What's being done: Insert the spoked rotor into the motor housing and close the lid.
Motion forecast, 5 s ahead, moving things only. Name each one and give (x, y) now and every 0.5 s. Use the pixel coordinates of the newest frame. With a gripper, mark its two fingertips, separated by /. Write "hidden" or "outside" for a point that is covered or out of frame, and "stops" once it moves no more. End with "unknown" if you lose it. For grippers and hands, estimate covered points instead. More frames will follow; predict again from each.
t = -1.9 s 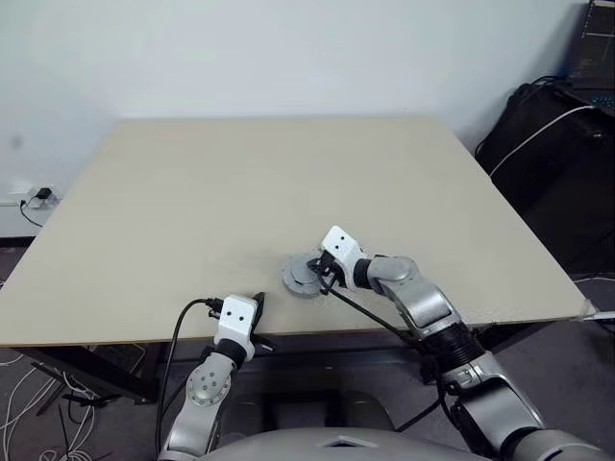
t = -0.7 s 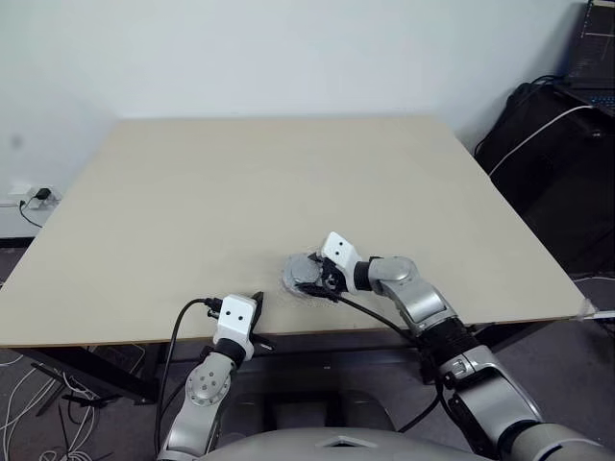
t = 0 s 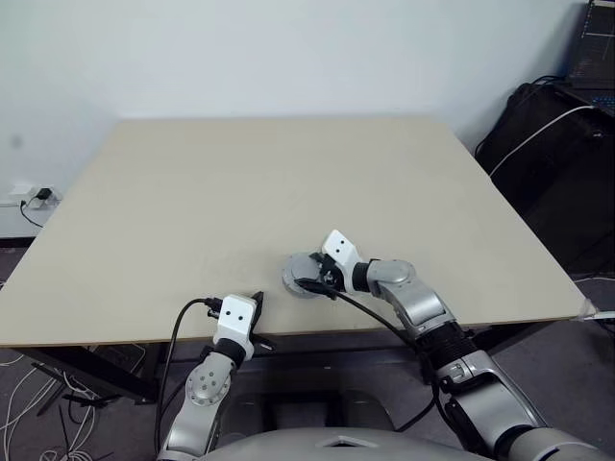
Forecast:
gray motor housing: (304, 277) (304, 277) (304, 277) (305, 277) (306, 277) (306, 278) (308, 279) (313, 279) (316, 279) (313, 279) (307, 281)
left gripper: (258, 292)/(262, 292) (258, 292)/(262, 292) (258, 292)/(262, 292) (252, 264)/(257, 264) (272, 254)/(276, 255) (288, 263)/(291, 265) (292, 266)/(295, 269) (296, 268)/(299, 272) (298, 270)/(301, 274) (295, 270)/(298, 274) (288, 270)/(291, 274)
right gripper: (295, 281)/(309, 255) (294, 281)/(309, 255) (295, 280)/(310, 255) (296, 280)/(310, 255) (295, 281)/(311, 255) (296, 281)/(312, 255) (300, 282)/(320, 255) (317, 267)/(341, 250) (313, 274)/(322, 268) (317, 265)/(323, 271) (310, 270)/(316, 279)

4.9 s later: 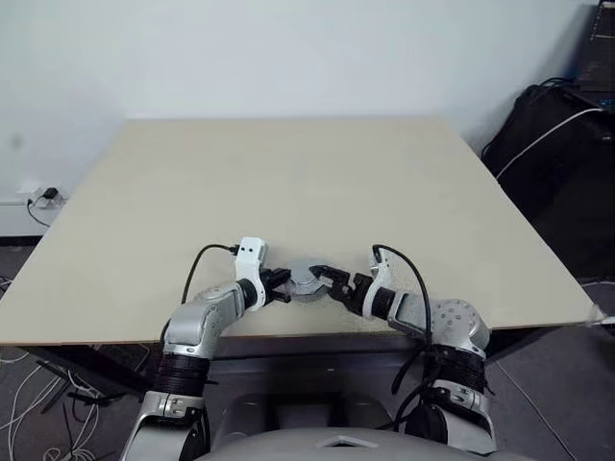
gray round lid: (307, 275) (307, 274) (307, 271) (302, 258) (297, 245) (291, 235) (280, 244) (272, 255) (270, 266) (266, 265) (245, 243)
gray motor housing: (307, 281) (307, 281) (307, 279) (302, 266) (297, 253) (291, 243) (280, 251) (272, 263) (270, 273) (266, 272) (245, 249)
left gripper: (288, 270)/(291, 274) (287, 269)/(290, 273) (286, 269)/(289, 273) (278, 268)/(279, 273) (269, 268)/(269, 274) (262, 263)/(261, 271) (267, 260)/(266, 270) (271, 259)/(270, 269) (272, 260)/(271, 271) (268, 258)/(267, 270) (246, 236)/(247, 247)
right gripper: (309, 268)/(315, 278) (311, 277)/(318, 284) (314, 278)/(321, 286) (311, 266)/(317, 276) (307, 255)/(313, 265) (304, 245)/(308, 255) (295, 253)/(299, 264) (287, 265)/(293, 276) (286, 274)/(292, 284) (287, 276)/(298, 283) (304, 290)/(330, 276)

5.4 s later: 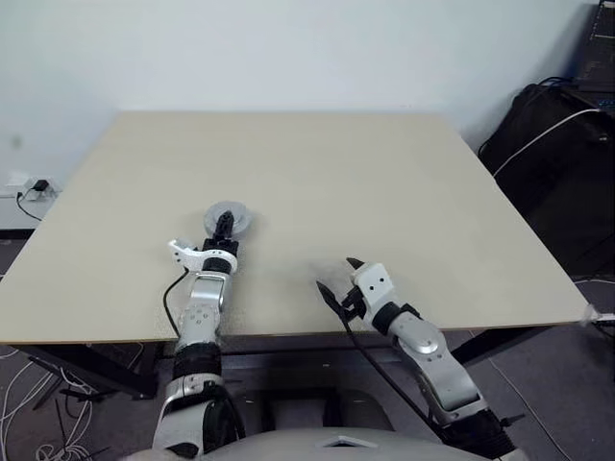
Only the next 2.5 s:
gray round lid: (228, 217) (229, 225) (230, 233) stops
gray motor housing: (228, 222) (229, 231) (231, 239) stops
left gripper: (229, 210)/(230, 220) (237, 221)/(231, 230) (245, 232)/(233, 240) (243, 259)/(208, 257) (238, 270)/(197, 272) (236, 275)/(194, 279)
right gripper: (316, 280)/(346, 258) (318, 283)/(348, 262) (320, 285)/(350, 265) (334, 280)/(368, 266) (355, 271)/(392, 265) (362, 268)/(402, 265)

